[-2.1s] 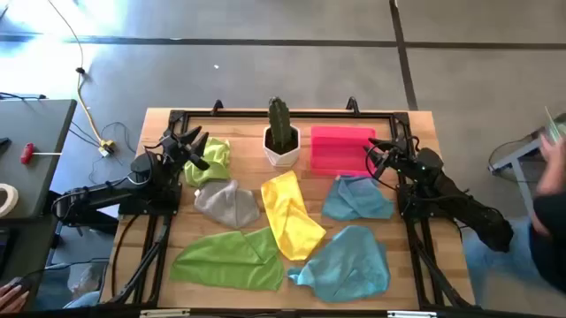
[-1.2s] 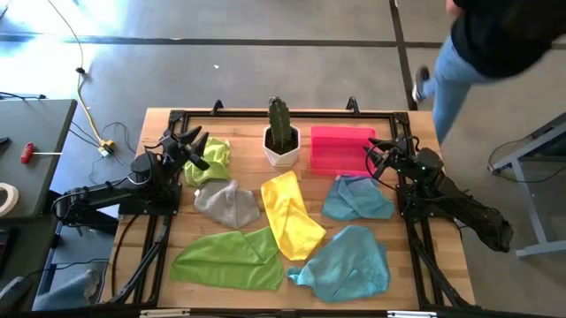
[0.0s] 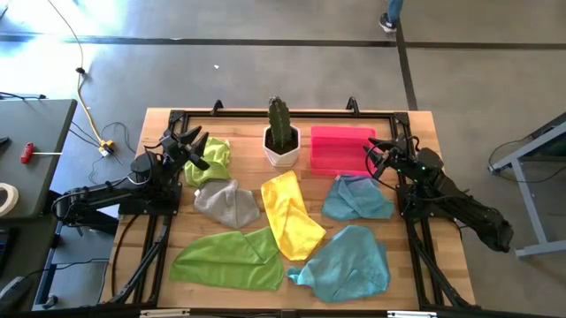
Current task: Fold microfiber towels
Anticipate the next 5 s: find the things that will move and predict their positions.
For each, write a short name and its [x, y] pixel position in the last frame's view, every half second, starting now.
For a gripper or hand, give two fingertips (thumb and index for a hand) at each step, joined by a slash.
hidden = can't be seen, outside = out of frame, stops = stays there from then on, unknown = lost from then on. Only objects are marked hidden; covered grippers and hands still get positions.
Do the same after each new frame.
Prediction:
robot's left gripper: [202, 128]/[209, 133] [202, 128]/[209, 133] [202, 128]/[209, 133] [211, 136]/[214, 143] [209, 148]/[208, 159] [239, 157]/[238, 167] [272, 198]/[268, 209] [269, 235]/[268, 243] [246, 249]/[245, 257] [230, 252]/[228, 261] [233, 251]/[231, 260]
robot's right gripper: [363, 146]/[367, 140] [363, 146]/[367, 140] [363, 146]/[367, 140] [363, 146]/[367, 140] [363, 146]/[367, 140] [366, 140]/[372, 134] [373, 144]/[375, 136] [380, 149]/[380, 140] [345, 163]/[344, 153] [326, 217]/[324, 208] [335, 258]/[335, 250]

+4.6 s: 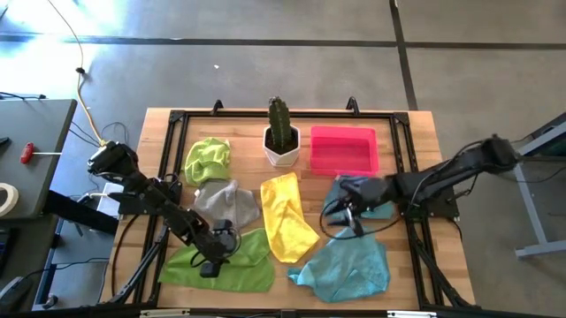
green towel: [223, 263] [225, 263] [227, 263] [227, 263] [222, 266] [209, 261] [201, 252] [199, 247] stops
large turquoise towel: [346, 266] [356, 275] [365, 284] [377, 285] stops
small blue towel: [356, 200] [356, 200] [356, 200] [356, 200] [356, 200] [357, 200] [369, 204] [385, 212] stops
gray towel: [227, 203] [227, 203] [227, 203] [227, 203] [227, 203] [227, 203] [227, 203] [227, 203] [227, 203] [205, 197] [206, 197]
robot's left gripper: [231, 252]/[229, 261] [235, 250]/[233, 260] [240, 252]/[238, 262] [251, 246]/[249, 256] [239, 254]/[237, 263] [214, 251]/[212, 260] [197, 227]/[197, 236] [230, 211]/[229, 221] [233, 194]/[236, 202] [190, 191]/[194, 199] [232, 211]/[235, 218]
robot's right gripper: [326, 226]/[324, 217] [338, 262]/[338, 255] [365, 281]/[368, 274] [368, 280]/[369, 277] [329, 243]/[329, 239] [342, 202]/[343, 199] [376, 218]/[378, 216] [370, 227]/[371, 224] [318, 212]/[319, 208] [314, 209]/[314, 206] [312, 230]/[312, 226]

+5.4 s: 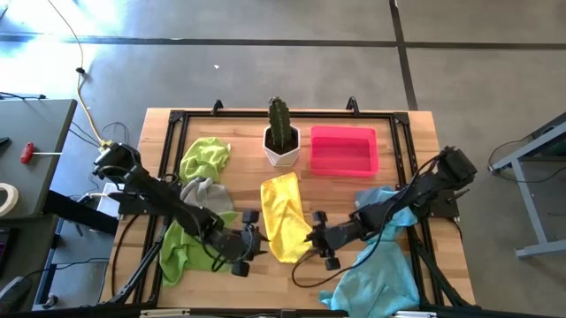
robot's left gripper: [270, 242]/[269, 251] [282, 254]/[281, 263] [292, 254]/[291, 262] [293, 261]/[293, 262] [293, 255]/[293, 255] [281, 231]/[281, 231] [273, 218]/[273, 218] [268, 213]/[268, 213] [266, 212]/[266, 213] [262, 217]/[262, 217] [259, 206]/[259, 207]
robot's right gripper: [306, 252]/[304, 243] [296, 263]/[294, 253] [303, 272]/[301, 262] [304, 269]/[302, 260] [295, 252]/[295, 243] [298, 244]/[299, 235] [302, 241]/[304, 232] [311, 237]/[314, 229] [314, 237]/[315, 232] [319, 238]/[319, 238] [335, 213]/[335, 213]

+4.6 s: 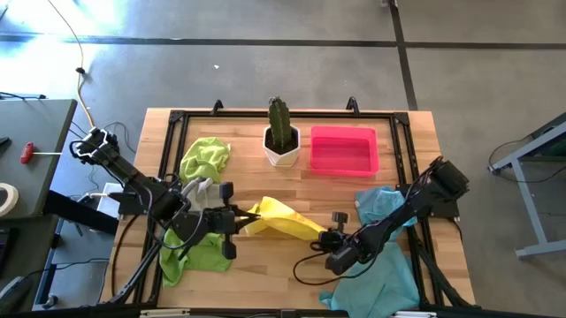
yellow towel: [281, 219] [281, 211] [279, 199] [278, 203] [278, 204] [274, 186] [282, 197] [289, 213] [289, 212] [290, 208] [290, 207]
human hand on the right: outside outside outside [510, 150]/[499, 167] [530, 225]/[517, 240] outside outside outside outside outside outside
robot's left gripper: [261, 217]/[261, 217] [259, 208]/[259, 208] [247, 182]/[247, 182] [241, 183]/[241, 183] [240, 194]/[240, 194] [240, 166]/[241, 166] [252, 221]/[252, 221] [257, 250]/[257, 251] [252, 220]/[252, 221] [252, 204]/[252, 204] [252, 197]/[253, 198]
robot's right gripper: [321, 236]/[321, 236] [340, 206]/[340, 206] [335, 188]/[335, 188] [334, 176]/[334, 176] [339, 191]/[339, 191] [336, 162]/[336, 162] [350, 217]/[350, 217] [338, 237]/[338, 237] [330, 209]/[330, 209] [329, 191]/[329, 191] [330, 190]/[330, 190]

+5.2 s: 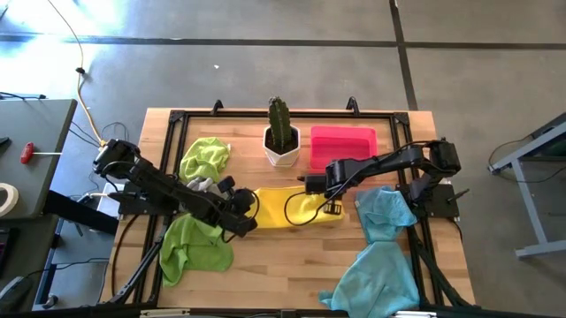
yellow towel: [290, 207] [290, 207] [290, 207] [292, 213] [294, 219] [294, 222] [296, 222] [296, 222] [296, 222] [297, 222] [301, 220]
robot's left gripper: [252, 197]/[253, 198] [251, 199]/[252, 201] [251, 197]/[255, 206] [249, 212]/[252, 221] [253, 237]/[256, 246] [256, 235]/[259, 244] [256, 231]/[258, 240] stops
robot's right gripper: [331, 192]/[332, 188] [328, 202]/[329, 195] [328, 209]/[331, 202] [332, 215]/[335, 207] [338, 216]/[342, 209] [345, 206]/[350, 199] [335, 204]/[341, 199] [334, 204]/[343, 198] [334, 208]/[340, 204] [336, 208]/[337, 208] [339, 208]/[339, 207]

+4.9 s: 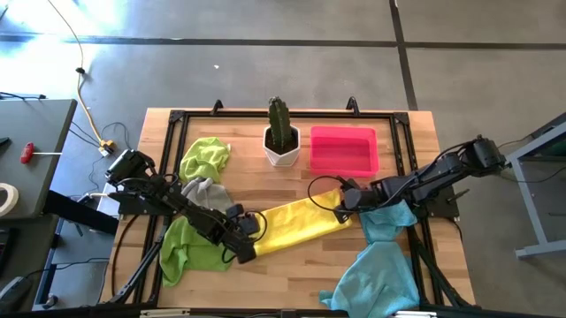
yellow towel: [298, 221] [311, 217] [306, 219] [301, 222] [296, 222] stops
robot's left gripper: [254, 230]/[256, 239] [253, 231]/[256, 240] [253, 231]/[256, 240] [255, 230]/[257, 240] [253, 236]/[255, 245] [252, 240]/[253, 249] [266, 242]/[267, 252] [276, 231]/[277, 242] [261, 218]/[269, 226] [259, 221]/[268, 226] [267, 226]/[276, 228]
robot's right gripper: [337, 209]/[337, 209] [354, 197]/[354, 197] [333, 204]/[333, 204] [300, 216]/[300, 216] [284, 222]/[284, 222] [280, 230]/[282, 225] [298, 230]/[299, 221] [313, 233]/[314, 224] [331, 210]/[332, 201] [337, 205]/[339, 197] [336, 203]/[338, 196]

